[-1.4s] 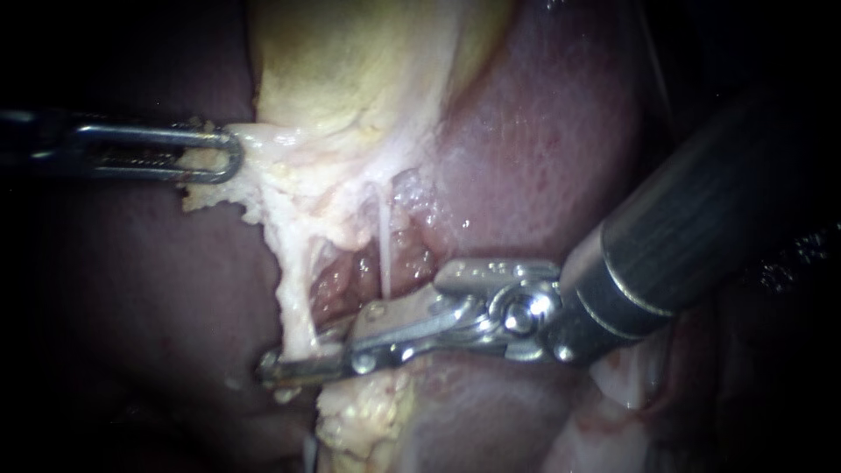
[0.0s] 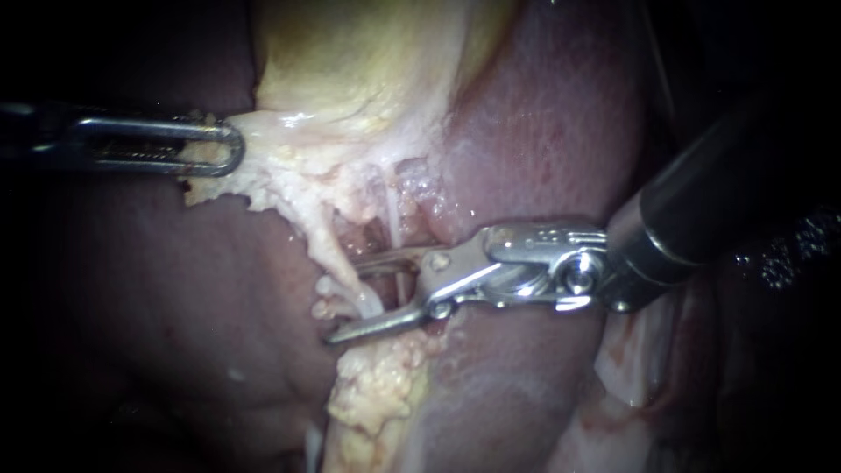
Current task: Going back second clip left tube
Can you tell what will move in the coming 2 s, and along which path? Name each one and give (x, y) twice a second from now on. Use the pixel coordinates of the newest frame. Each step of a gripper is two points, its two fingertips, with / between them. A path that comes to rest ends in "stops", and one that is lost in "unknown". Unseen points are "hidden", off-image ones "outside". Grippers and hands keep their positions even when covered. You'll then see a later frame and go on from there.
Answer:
left gripper: (243, 147)/(238, 154) (242, 148)/(236, 155) (242, 148)/(236, 155) (242, 148)/(236, 155) (273, 155)/(267, 163)
right gripper: (326, 271)/(327, 340) (388, 259)/(390, 335) (418, 252)/(423, 335) (506, 223)/(513, 313) (511, 227)/(515, 318)

